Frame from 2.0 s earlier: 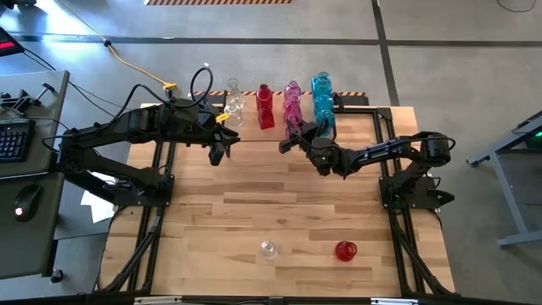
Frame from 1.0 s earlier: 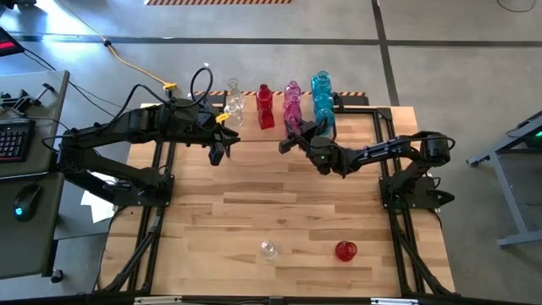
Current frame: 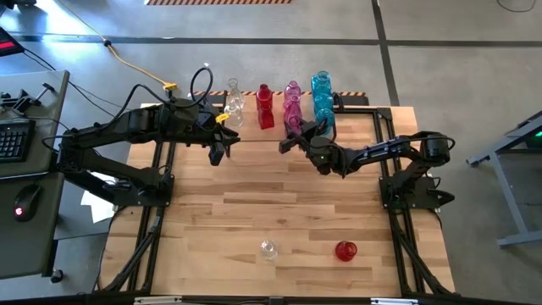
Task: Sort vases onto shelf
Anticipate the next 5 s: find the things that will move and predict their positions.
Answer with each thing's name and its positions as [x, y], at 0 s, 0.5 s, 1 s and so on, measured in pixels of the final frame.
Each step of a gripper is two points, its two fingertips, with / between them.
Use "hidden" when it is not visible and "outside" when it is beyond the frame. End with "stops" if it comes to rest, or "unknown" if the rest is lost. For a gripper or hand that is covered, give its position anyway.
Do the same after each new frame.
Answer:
robot's right gripper: [285, 121]/[294, 117] [283, 116]/[293, 112] [284, 115]/[294, 111] [284, 113]/[294, 108] [286, 110]/[296, 105] [287, 114]/[298, 108] [280, 138]/[288, 130] [284, 147]/[292, 139] [283, 147]/[291, 140] [284, 143]/[292, 137] [285, 141]/[293, 135]

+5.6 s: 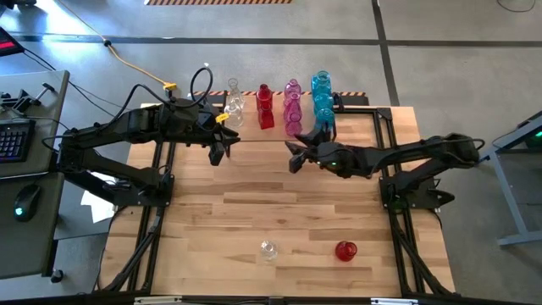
small round red vase: [346, 251] [346, 251] [346, 251] [346, 251] [346, 251] [346, 251] [346, 251] [346, 251] [345, 251] [342, 248] [336, 241]
robot's right gripper: [285, 142]/[293, 135] [296, 162]/[302, 156] [315, 198]/[319, 193] [336, 219]/[340, 213] [351, 233]/[355, 225] [351, 242]/[356, 233] [349, 249]/[354, 240] [348, 249]/[351, 245] [349, 247]/[349, 246] [346, 244]/[346, 244] [337, 241]/[337, 241]

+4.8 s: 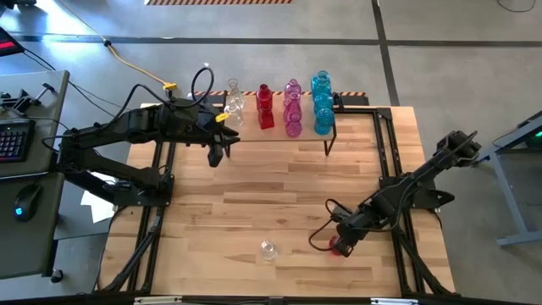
small round red vase: [340, 246] [330, 234] [319, 223] [307, 216] [298, 207] [293, 199] [288, 195] stops
robot's left gripper: [239, 134]/[240, 138] [239, 134]/[240, 139] [244, 137]/[246, 142] [251, 139]/[252, 144] [260, 148]/[259, 153] [248, 136]/[247, 140] [235, 134]/[234, 139] [242, 136]/[242, 140] [245, 139]/[245, 146] [257, 152]/[256, 163] [276, 175]/[275, 186]
robot's right gripper: [343, 242]/[343, 242] [331, 229]/[331, 229] [324, 219]/[324, 219] [315, 211]/[315, 211] [304, 202]/[304, 202] [300, 194]/[300, 194] [295, 190]/[295, 190] stops

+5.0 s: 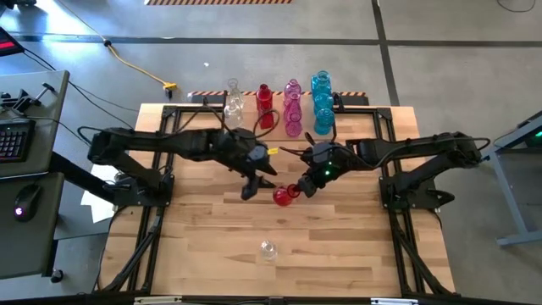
small round red vase: [285, 195] [284, 190] [281, 186] [276, 184] [276, 184] [276, 186] [274, 185] [257, 178] [245, 161] [237, 149] [251, 143]
robot's left gripper: [276, 175]/[275, 186] [284, 177]/[283, 188] [284, 174]/[283, 186] [287, 174]/[286, 186] [286, 176]/[285, 184] [286, 179]/[285, 186] [284, 179]/[283, 187] [267, 172]/[266, 180] [247, 157]/[246, 165] [243, 139]/[245, 147] [254, 129]/[256, 137]
robot's right gripper: [293, 189]/[293, 189] [293, 186]/[293, 186] [289, 180]/[289, 180] [284, 176]/[284, 176] [284, 175]/[284, 175] [284, 176]/[284, 176] [281, 175]/[284, 175] [280, 170]/[282, 169] [282, 158]/[283, 157] [298, 136]/[297, 135] [320, 115]/[319, 114]

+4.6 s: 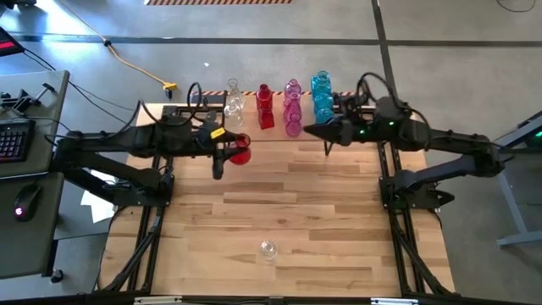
small round red vase: [240, 150] [254, 141] [268, 139] [268, 146] [264, 145] [265, 137] [268, 133] [268, 131] stops
robot's left gripper: [246, 139]/[247, 147] [257, 130]/[259, 137] [271, 128]/[274, 135] [275, 133]/[278, 139] [266, 134]/[269, 141] [268, 127]/[271, 133] [270, 123]/[274, 129] [268, 120]/[272, 126] stops
robot's right gripper: [303, 130]/[303, 129] [321, 113]/[319, 112] [320, 113]/[319, 112] [320, 116]/[319, 114] [320, 118]/[318, 116] [319, 119]/[318, 117] [319, 121]/[318, 118] [317, 127]/[317, 125] stops

